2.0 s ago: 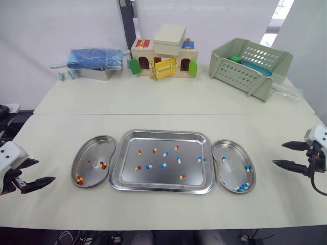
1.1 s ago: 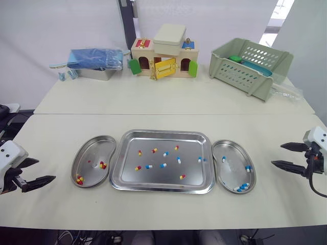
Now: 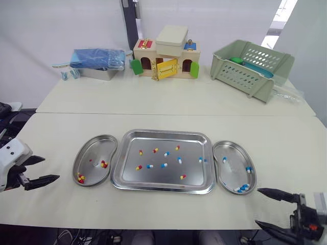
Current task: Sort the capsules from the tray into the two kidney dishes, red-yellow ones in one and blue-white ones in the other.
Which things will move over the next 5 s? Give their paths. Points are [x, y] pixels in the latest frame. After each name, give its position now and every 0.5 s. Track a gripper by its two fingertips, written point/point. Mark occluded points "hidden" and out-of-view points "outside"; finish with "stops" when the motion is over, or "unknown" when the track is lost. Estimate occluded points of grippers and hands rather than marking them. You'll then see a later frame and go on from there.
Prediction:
red-yellow capsule: [139, 167] [139, 167] [139, 167] [139, 167] [139, 167] [139, 167] [139, 169] [124, 167] [105, 164] [93, 162] hidden
left gripper: [45, 159]/[60, 176] [64, 156]/[75, 176] [128, 159]/[139, 179] [133, 160]/[145, 177] [136, 163]/[145, 174] [138, 163]/[143, 170] [139, 167]/[142, 171] [124, 165]/[126, 168] [105, 162]/[107, 165] [91, 158]/[98, 163] [74, 151]/[93, 162]
right gripper: [257, 189]/[255, 220] [249, 198]/[246, 231] [245, 196]/[240, 228] [242, 193]/[236, 224] [241, 191]/[234, 221] [241, 192]/[233, 221] [241, 192]/[233, 222] [238, 193]/[232, 224] [235, 193]/[231, 225] [234, 192]/[231, 225] [239, 192]/[235, 224]

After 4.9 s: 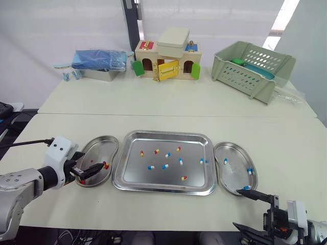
red-yellow capsule: [142, 153] [142, 153] [142, 153] [142, 153] [141, 153] [141, 154] [139, 153] [132, 152] [126, 151] [117, 154] [107, 160]
left gripper: [85, 153]/[104, 164] [27, 142]/[51, 153] [18, 145]/[42, 155] [56, 145]/[73, 160] [107, 145]/[116, 163] [138, 146]/[142, 163] [137, 147]/[140, 159] [132, 148]/[134, 156] [126, 148]/[129, 153] [116, 149]/[121, 156] [101, 150]/[112, 162]
right gripper: [236, 190]/[232, 223] [249, 198]/[246, 229] [256, 203]/[254, 236] [251, 207]/[249, 241] [239, 196]/[232, 228] [231, 189]/[221, 219] [229, 190]/[218, 220] [227, 192]/[217, 225] [225, 195]/[216, 230] [224, 198]/[217, 233] [224, 200]/[219, 234]

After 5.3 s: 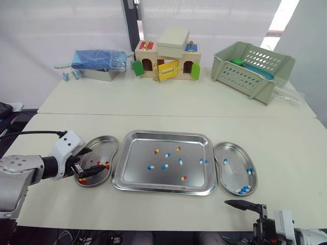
left gripper: [92, 150]/[106, 166] [65, 156]/[81, 171] [31, 163]/[50, 177] [57, 174]/[74, 194] [83, 185]/[98, 211] [109, 197]/[122, 228] [105, 194]/[121, 222] [101, 192]/[121, 215] [97, 190]/[121, 209] [96, 189]/[120, 208] [103, 189]/[126, 211]
right gripper: [224, 202]/[221, 235] [256, 184]/[248, 212] [294, 163]/[281, 182] [282, 159]/[272, 180] [271, 155]/[263, 177] [259, 152]/[254, 174] [223, 155]/[219, 174] [188, 158]/[183, 173] [152, 161]/[148, 173] [148, 166]/[148, 170] [149, 164]/[148, 168]

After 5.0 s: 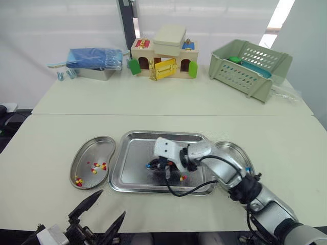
blue-white capsule: [150, 166] [220, 164] [237, 165] [240, 167] [232, 174] [231, 177] [230, 179] stops
left gripper: [103, 189]/[126, 211] [130, 195]/[143, 233] [135, 195]/[147, 234] [134, 193]/[147, 231] [132, 192]/[146, 229] [96, 182]/[112, 212] [60, 173]/[78, 195] [24, 163]/[44, 178] [80, 153]/[95, 170] [137, 143]/[145, 162] [153, 145]/[159, 158]
right gripper: [149, 164]/[148, 168] [220, 162]/[220, 165] [237, 164]/[237, 167] [241, 166]/[241, 169] [240, 160]/[239, 174] [255, 162]/[252, 179] [269, 165]/[266, 184] [284, 168]/[279, 189] [265, 179]/[258, 204] [246, 190]/[237, 218] [236, 187]/[224, 215]

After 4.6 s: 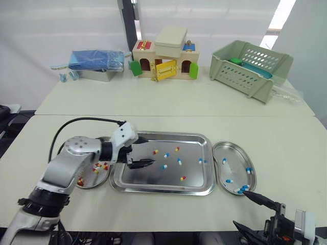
red-yellow capsule: [99, 164] hidden hidden hidden [100, 164] [100, 164] [103, 164] stops
red-yellow capsule: [155, 152] [155, 152] [156, 152] [156, 152] [116, 155] [96, 158] [101, 160] [107, 161] stops
left gripper: [149, 141]/[155, 160] [154, 146]/[160, 157] [156, 149]/[159, 153] [156, 150]/[158, 153] [116, 154]/[118, 156] [96, 156]/[98, 158] [90, 152]/[102, 161] [88, 149]/[107, 162] [56, 153]/[75, 166] [28, 161]/[47, 176] [62, 180]/[76, 203]
right gripper: [242, 192]/[233, 221] [235, 186]/[222, 213] [234, 186]/[221, 214] [233, 183]/[221, 211] [226, 187]/[220, 220] [221, 190]/[220, 226] [220, 190]/[219, 226] [222, 187]/[220, 222] [257, 172]/[251, 199] [291, 161]/[283, 182] [276, 159]/[272, 182]

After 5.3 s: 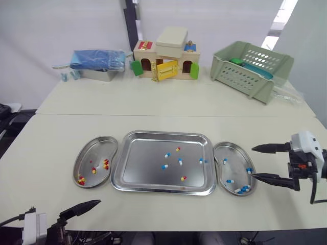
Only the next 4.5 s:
blue-white capsule: [165, 167] [165, 167] [164, 167] [169, 166] [191, 164] [235, 167] [237, 173] [234, 175] stops
left gripper: [101, 201]/[111, 232] [105, 198]/[120, 228] [107, 196]/[125, 223] [109, 195]/[127, 222] [120, 195]/[134, 229] [134, 196]/[144, 235] [136, 196]/[146, 235] [112, 187]/[125, 221] [73, 172]/[89, 198] [34, 157]/[53, 174]
right gripper: [251, 149]/[250, 175] [192, 146]/[192, 169] [166, 156]/[166, 171] [168, 163]/[167, 169] [191, 162]/[190, 166] [235, 165]/[234, 169] [242, 164]/[240, 174] [250, 160]/[247, 176] [263, 159]/[259, 176] [276, 157]/[271, 176]

